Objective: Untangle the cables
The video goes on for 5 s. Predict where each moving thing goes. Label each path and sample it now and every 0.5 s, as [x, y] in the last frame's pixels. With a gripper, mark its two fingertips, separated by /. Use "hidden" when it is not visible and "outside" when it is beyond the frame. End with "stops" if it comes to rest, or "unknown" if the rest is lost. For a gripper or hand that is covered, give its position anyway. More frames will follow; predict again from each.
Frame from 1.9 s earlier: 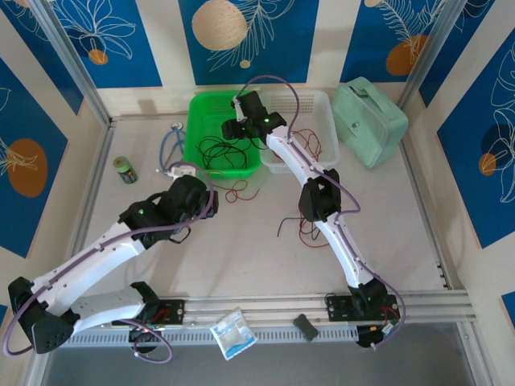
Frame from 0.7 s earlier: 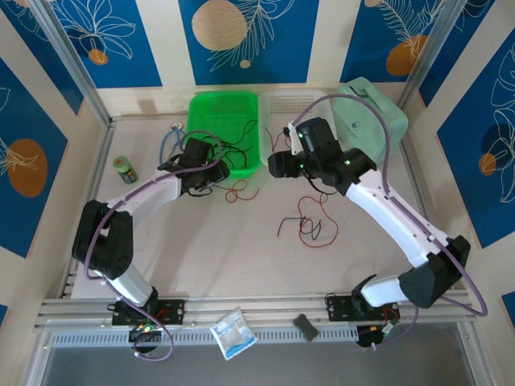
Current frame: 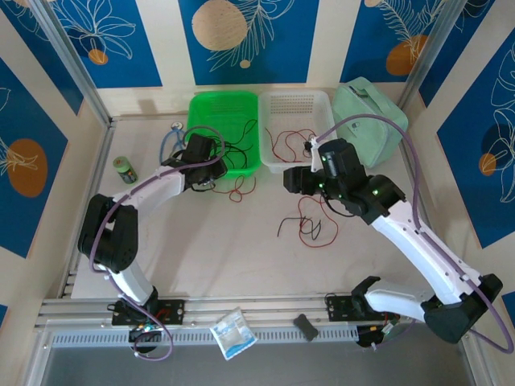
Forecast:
short red cable: [232, 187] [232, 187] [232, 187] [231, 187] [230, 189] [228, 193] [227, 195] [228, 193] [229, 186] [240, 164] [273, 143]
robot's left gripper: [217, 172]/[222, 169] [211, 173]/[219, 169] [199, 191]/[213, 189] [208, 183]/[215, 183] [215, 175]/[215, 175] [216, 176]/[216, 176] [214, 175]/[214, 175] [212, 172]/[212, 172] [190, 154]/[190, 154] [185, 152]/[185, 152] [232, 122]/[232, 122]
robot's right gripper: [288, 175]/[305, 173] [295, 185]/[313, 183] [294, 187]/[311, 185] [285, 202]/[301, 201] [274, 210]/[290, 209] [254, 199]/[270, 204] [246, 198]/[260, 208] [244, 202]/[246, 203] [266, 199]/[266, 199] [293, 180]/[293, 180] [316, 137]/[316, 137]

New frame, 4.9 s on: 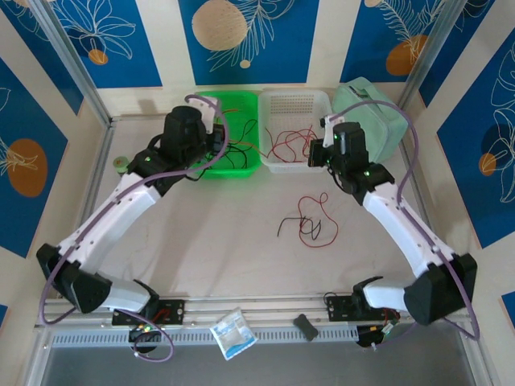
short red cable: [269, 142] [286, 144] [294, 143] [299, 146] stops
short black cable: [303, 227] [303, 227] [303, 227] [303, 227] [303, 227] [303, 225] [302, 222] [302, 220] [297, 201] stops
robot's left gripper: [223, 128]/[223, 128] [266, 114]/[266, 115] [291, 116]/[291, 116] [290, 131]/[297, 134] [285, 130]/[309, 142] [275, 118]/[303, 132] [251, 144]/[279, 158] [241, 155]/[268, 172] [256, 180]/[272, 198] [283, 200]/[292, 221] [290, 198]/[298, 216]
robot's right gripper: [316, 143]/[316, 143] [306, 126]/[314, 127] [320, 140]/[335, 144] [334, 188]/[349, 193] [315, 222]/[329, 226] [313, 234]/[320, 235] [311, 228]/[314, 228] [311, 219]/[312, 219] [315, 198]/[315, 198] [309, 198]/[309, 198] [309, 199]/[309, 199]

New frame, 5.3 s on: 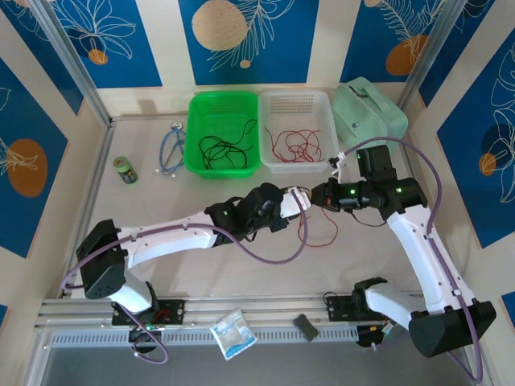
short black cable: [296, 199] [295, 195] [293, 191] [287, 181] [260, 147] [237, 121] [230, 130] stops
looped red cable: [317, 220] [317, 220] [317, 220] [317, 220] [317, 220] [317, 220] [315, 219] [313, 207] [311, 194] [307, 181] [303, 149]
robot's left gripper: [291, 196]/[295, 206] [282, 203]/[282, 203] [259, 199]/[260, 199] [253, 167]/[253, 168] [228, 104]/[229, 104] [213, 105]/[213, 105] [205, 129]/[209, 130] [189, 126]/[218, 131] [244, 150]/[268, 168] [272, 180]/[288, 200] [242, 179]/[266, 196]
robot's right gripper: [309, 199]/[309, 199] [320, 196]/[320, 196] [341, 187]/[342, 188] [336, 180]/[344, 190] [323, 198]/[337, 207] [317, 213]/[333, 218] [324, 209]/[329, 210] [328, 198]/[328, 198] [327, 180]/[327, 180] [319, 171]/[320, 171] [317, 121]/[318, 121]

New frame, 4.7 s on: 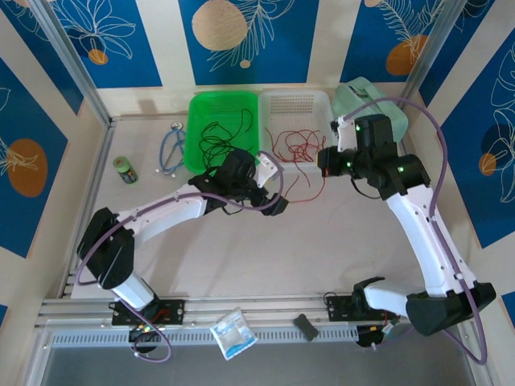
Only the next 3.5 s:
looped red cable: [306, 174] [302, 133] [297, 136] stops
robot's left gripper: [268, 182]/[286, 201] [233, 179]/[258, 195] [222, 179]/[249, 194] [200, 174]/[231, 187] [152, 186]/[183, 189] [148, 193]/[175, 194] [155, 181]/[183, 184] [156, 182]/[183, 185]
robot's right gripper: [321, 158]/[321, 158] [316, 108]/[316, 108] [301, 113]/[302, 113] [295, 124]/[314, 130] [321, 148]/[351, 151] [333, 195]/[359, 196] [326, 179]/[351, 178] [325, 179]/[350, 178]

